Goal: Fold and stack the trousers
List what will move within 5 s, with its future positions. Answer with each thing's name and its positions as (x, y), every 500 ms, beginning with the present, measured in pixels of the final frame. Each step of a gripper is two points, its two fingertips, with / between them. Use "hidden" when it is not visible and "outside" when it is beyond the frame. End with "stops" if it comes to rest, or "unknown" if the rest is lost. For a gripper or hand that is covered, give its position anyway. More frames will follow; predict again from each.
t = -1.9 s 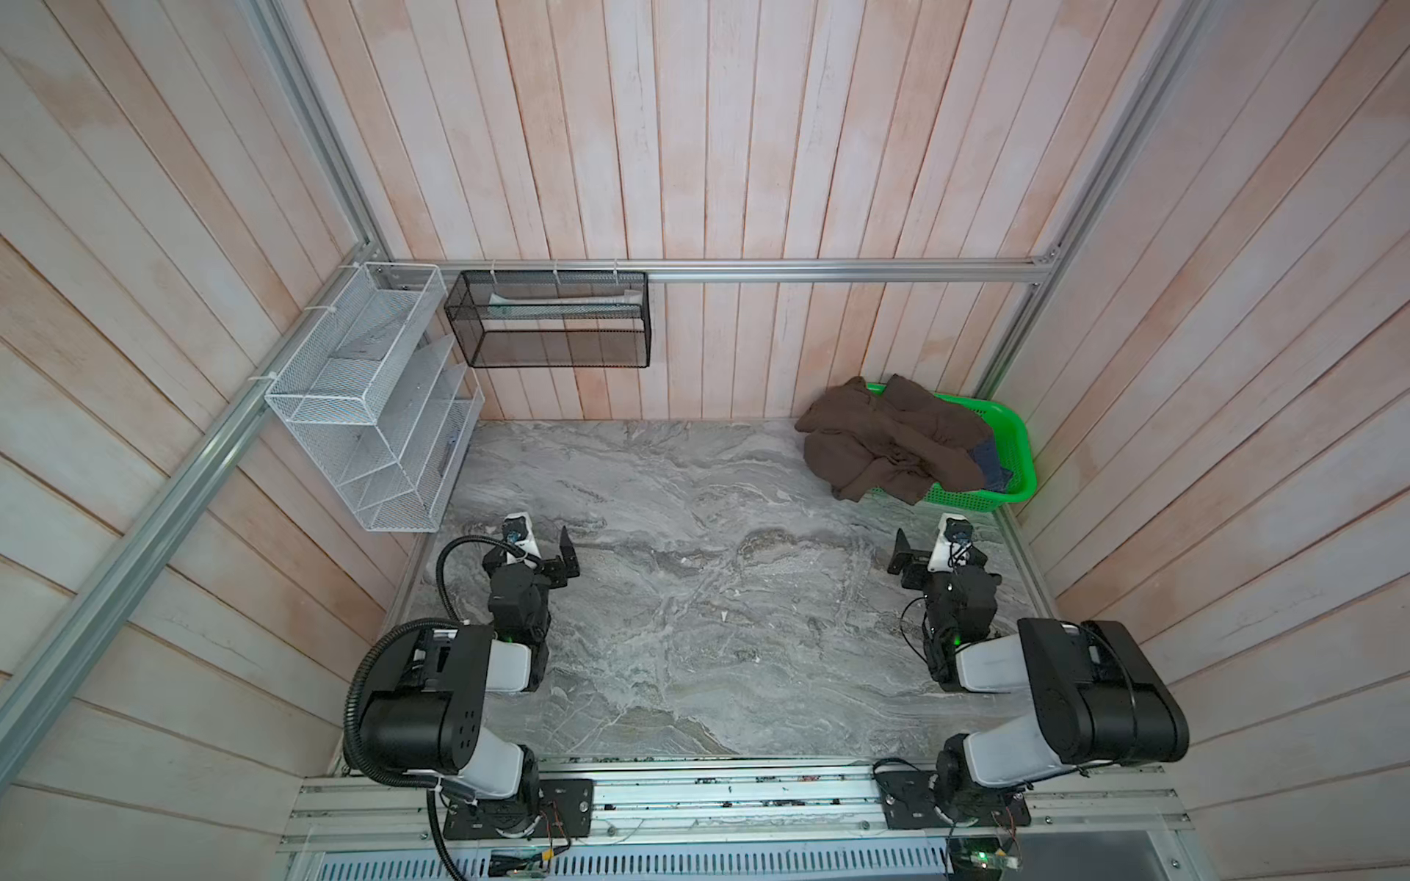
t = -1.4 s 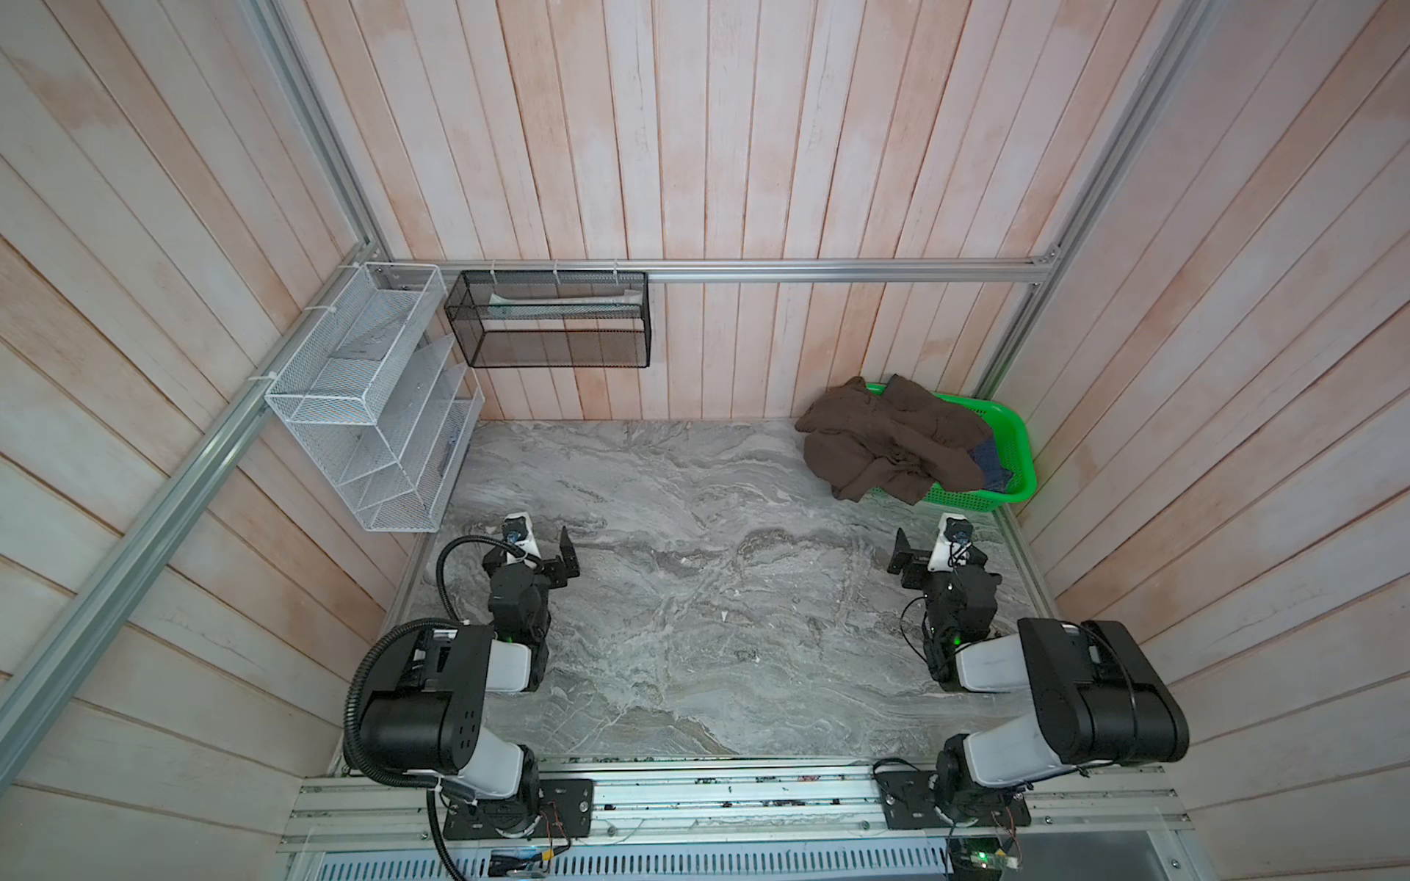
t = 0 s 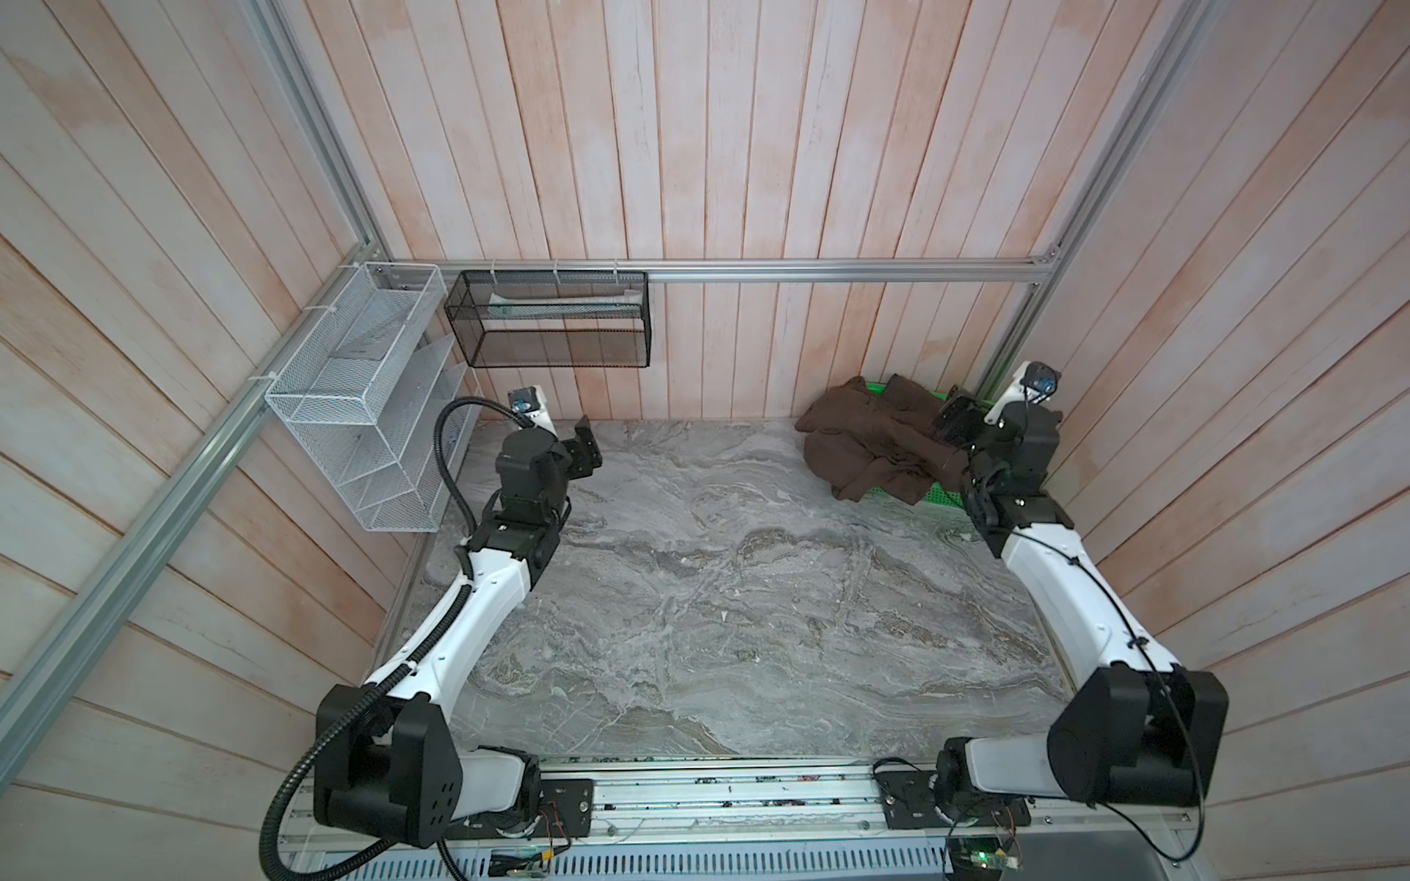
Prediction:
brown trousers: (886, 438) (886, 438) (886, 438) (886, 436) (854, 402) (814, 359) (775, 317) (791, 414) (826, 516) (657, 463) (657, 512)
robot's left gripper: (539, 432)/(586, 422) (602, 506)/(654, 503) (615, 520)/(666, 518) (615, 519)/(664, 517) (603, 506)/(656, 503) (590, 499)/(645, 499) (617, 513)/(665, 520) (624, 522)/(671, 529) (626, 551)/(673, 552) (546, 529)/(595, 526) (483, 545)/(535, 536)
robot's right gripper: (954, 389)/(1002, 410) (899, 420)/(942, 440) (875, 431)/(921, 441) (893, 415)/(893, 415) (926, 253)/(926, 253) (850, 158)/(850, 158) (810, 137)/(810, 137) (821, 250)/(821, 250) (886, 469)/(886, 469) (607, 303)/(607, 303) (565, 337)/(565, 337)

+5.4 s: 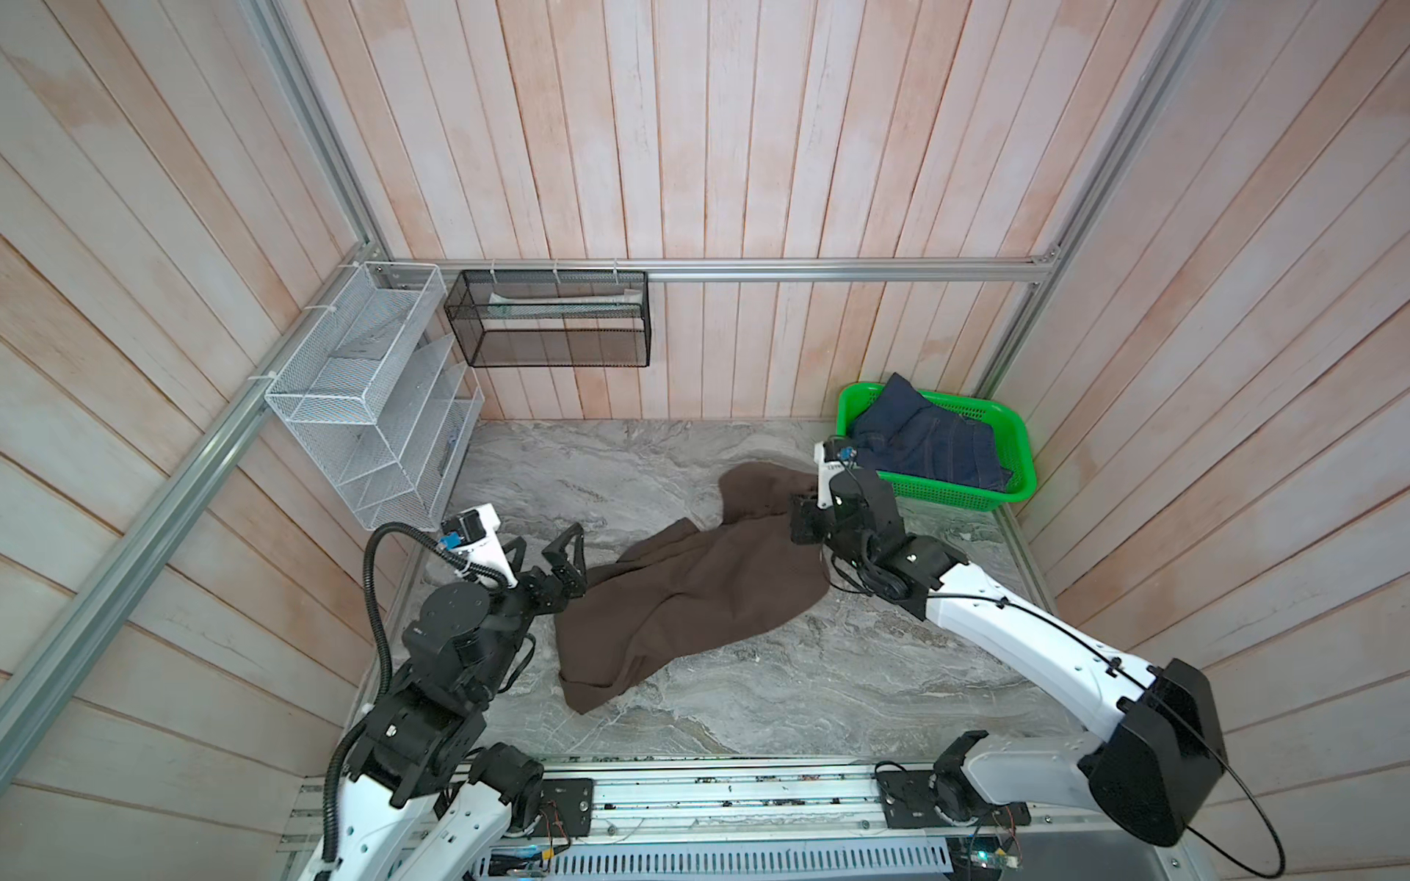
brown trousers: (705, 584) (728, 594) (740, 597) (740, 597) (729, 600) (738, 607) (728, 620) (706, 623) stops
robot's left gripper: (527, 540)/(581, 528) (570, 582)/(623, 565) (569, 667)/(617, 636) (604, 679)/(637, 648) (618, 645)/(619, 644) (575, 587)/(577, 586) (604, 578)/(606, 577) (567, 568)/(599, 556) (566, 603)/(609, 585) stops
robot's right gripper: (791, 496)/(796, 496) (851, 517)/(893, 527) (861, 592)/(895, 613) (853, 619)/(878, 642) (858, 610)/(858, 612) (908, 555)/(908, 555) (864, 549)/(871, 553) (864, 568)/(892, 584) (873, 594)/(893, 612) (848, 582)/(861, 598) (854, 577)/(854, 577)

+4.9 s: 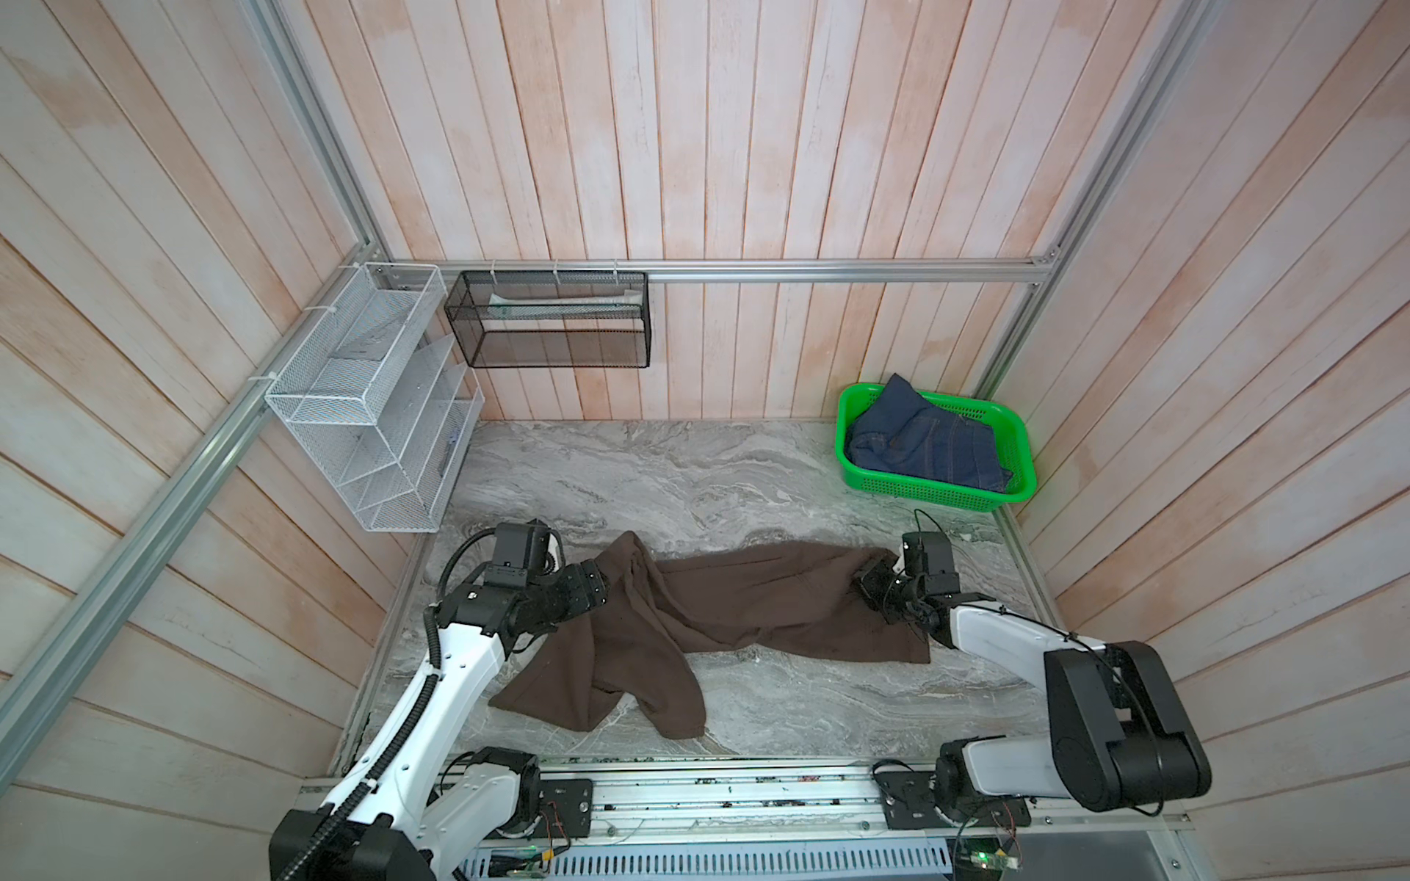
brown trousers: (705, 623) (729, 625) (772, 629) (793, 630) (793, 630) (793, 630) (793, 630) (793, 630) (793, 630) (773, 614) (774, 606)
robot's left gripper: (566, 604)/(608, 584) (574, 607)/(618, 587) (592, 625)/(637, 605) (601, 639)/(640, 624) (610, 655)/(656, 643) (612, 624)/(612, 624) (621, 646)/(658, 645) (619, 643)/(665, 646) (633, 633)/(650, 634) (560, 563)/(561, 563) (479, 525)/(480, 525)
robot's right gripper: (851, 578)/(851, 578) (933, 557)/(933, 557) (989, 552)/(989, 552) (985, 554)/(985, 554) (978, 557)/(978, 557) (977, 557)/(977, 557) (979, 552)/(979, 552) (977, 553)/(977, 553) (976, 553)/(976, 553) (996, 535)/(996, 535) (1051, 499)/(1051, 499)

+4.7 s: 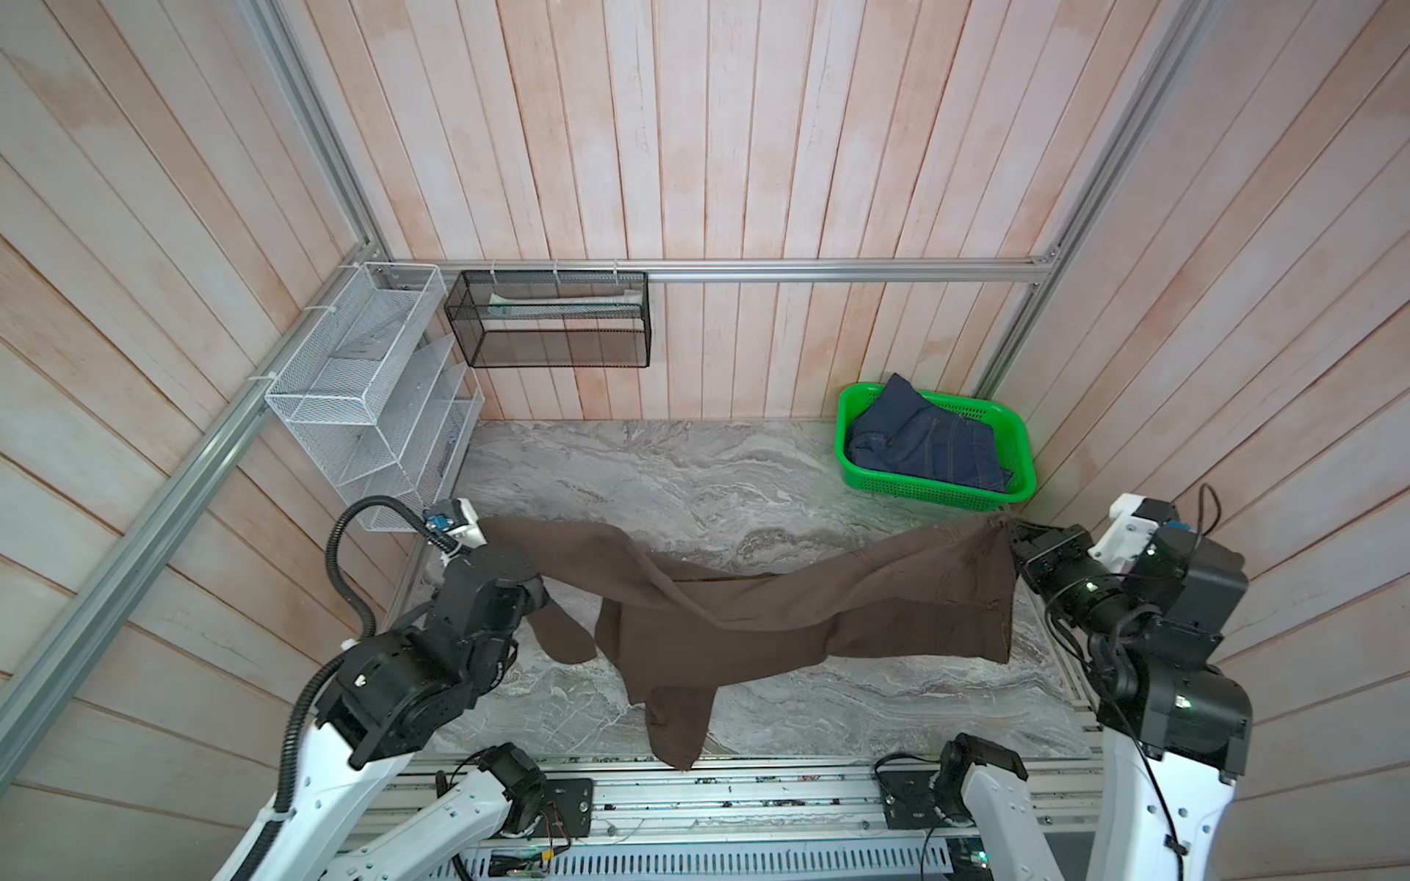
brown trousers: (762, 606) (780, 606) (792, 595) (790, 572) (786, 560) (784, 559) stops
robot's left gripper: (508, 553)/(509, 553) (514, 522)/(514, 521) (575, 498)/(576, 498) (584, 465)/(613, 464) (587, 563)/(623, 560) (606, 670)/(638, 662) (614, 648)/(614, 648) (568, 553)/(568, 553) (697, 551)/(707, 554) (640, 561)/(680, 565) (633, 596)/(672, 600)
robot's right gripper: (1013, 522)/(1013, 522) (1004, 520)/(1004, 520) (990, 519)/(990, 519) (991, 469)/(996, 479) (992, 472)/(1008, 494) (892, 567)/(909, 583) (900, 592)/(916, 608) (917, 614)/(935, 630) (919, 610)/(938, 625) (919, 599)/(937, 614) (916, 596)/(934, 612)

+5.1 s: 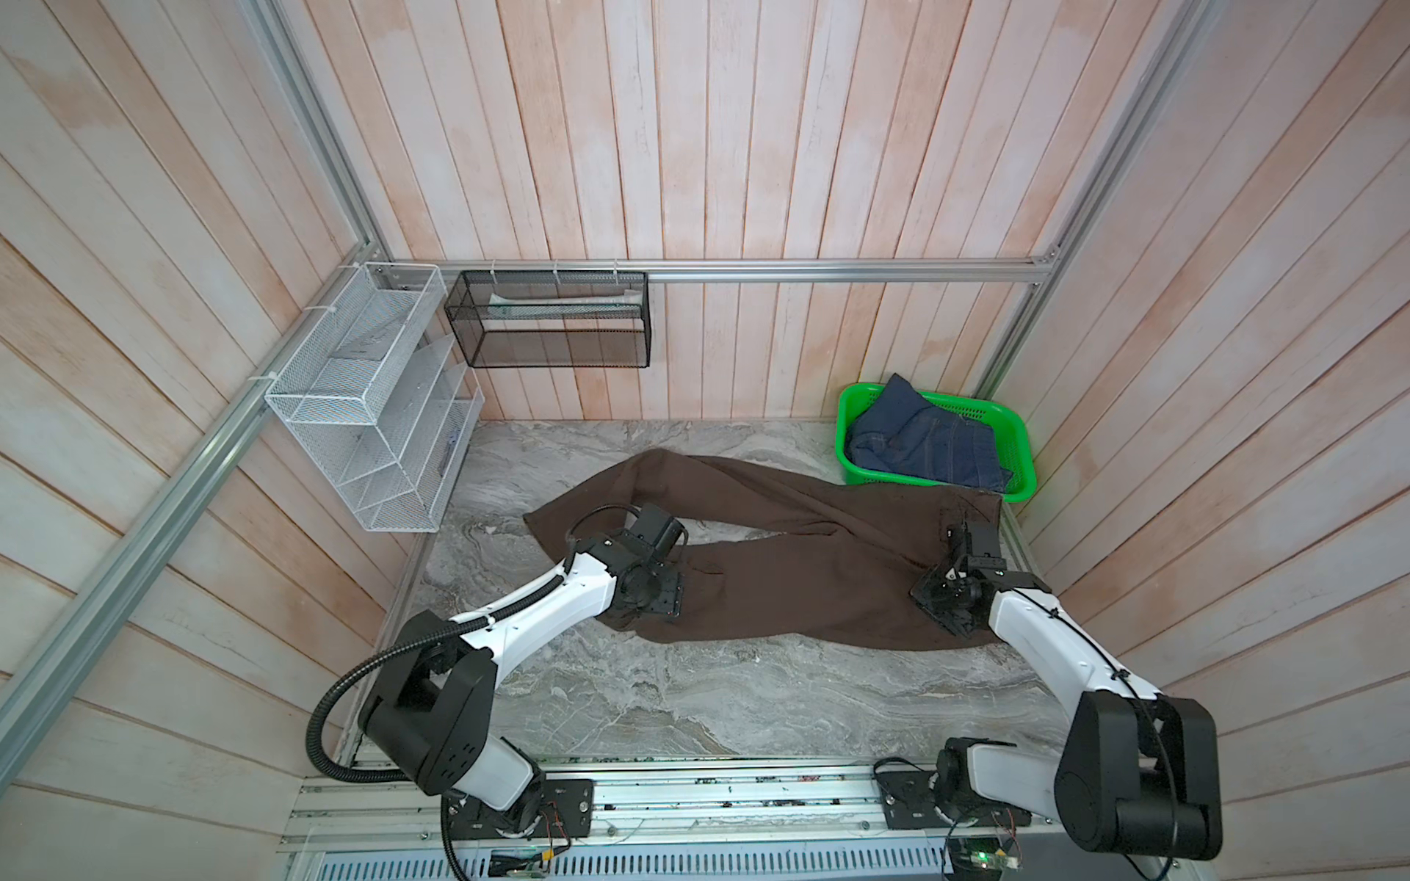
brown trousers: (780, 551) (780, 551) (765, 553) (741, 560) (727, 573) (728, 573) (732, 573) (732, 577) stops
robot's left gripper: (638, 596)/(675, 600) (649, 595)/(650, 595) (515, 517)/(515, 517) (464, 565)/(464, 565) (443, 575)/(443, 575) (457, 569)/(457, 569) (454, 572)/(455, 572) (455, 576)/(457, 575) (463, 563)/(500, 557) (522, 620)/(555, 613) (520, 612)/(558, 601)
robot's right gripper: (916, 596)/(934, 611) (917, 599)/(934, 614) (921, 603)/(939, 618) (930, 615)/(950, 630) (958, 628)/(977, 645) (906, 614)/(921, 626) (940, 616)/(954, 627) (946, 628)/(963, 642) (916, 578)/(932, 591) (879, 612)/(895, 624) (901, 630)/(917, 647)

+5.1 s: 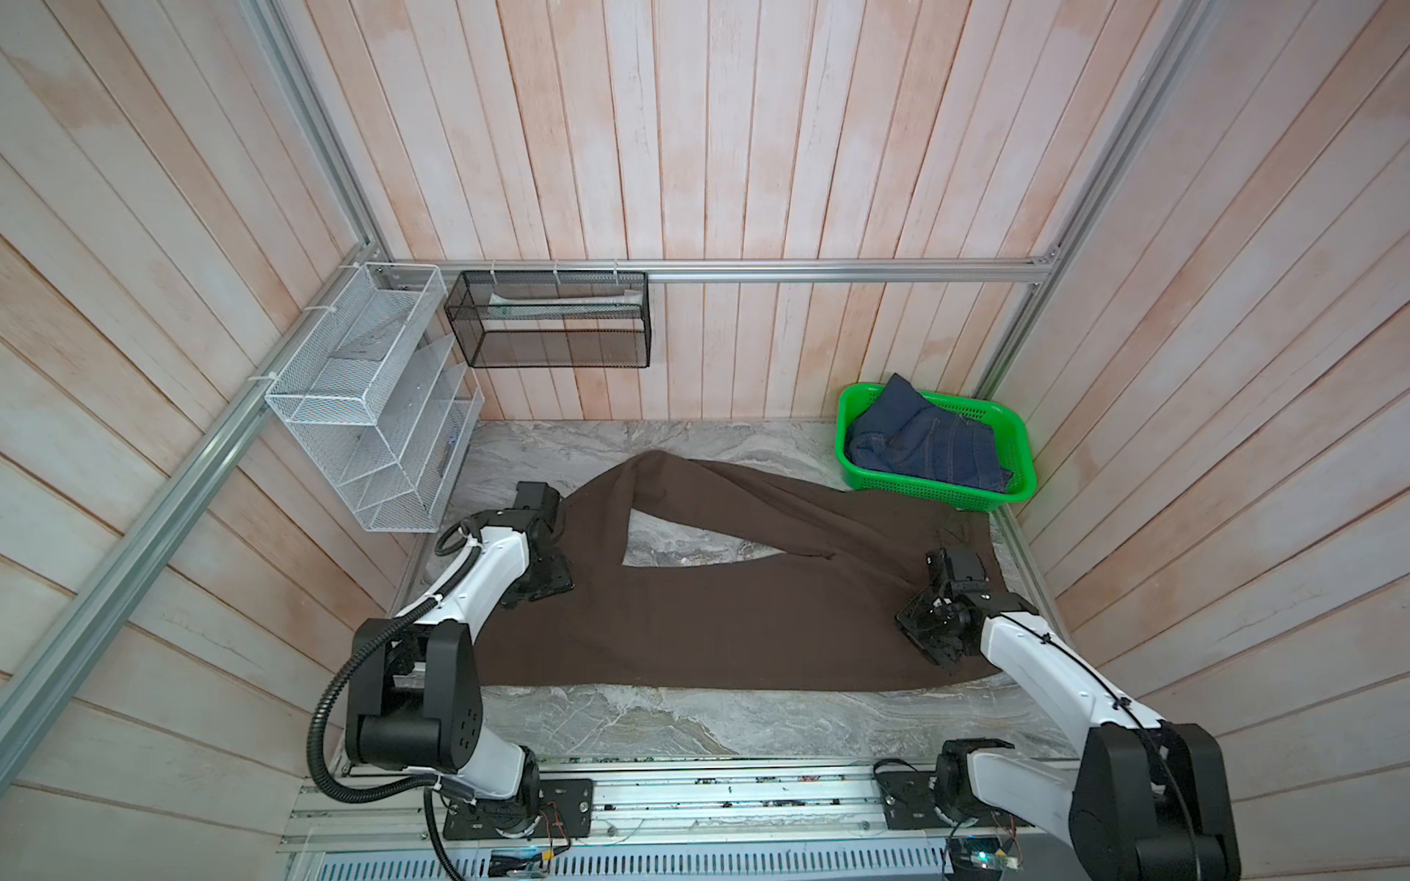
robot's left gripper: (518, 600)/(556, 589) (522, 570)/(555, 555) (532, 566)/(563, 550) (549, 555)/(577, 541) (563, 539)/(563, 539) (503, 452)/(503, 452) (495, 489)/(495, 489) (491, 497)/(491, 497) (512, 493)/(512, 493) stops
robot's right gripper: (902, 625)/(918, 642) (888, 592)/(904, 606) (904, 622)/(920, 636) (909, 619)/(927, 633) (914, 602)/(932, 615) (924, 576)/(942, 589) (932, 562)/(949, 576) (1006, 591)/(1019, 614) (1009, 567)/(1017, 588) (983, 539)/(994, 555) (980, 535)/(993, 551)

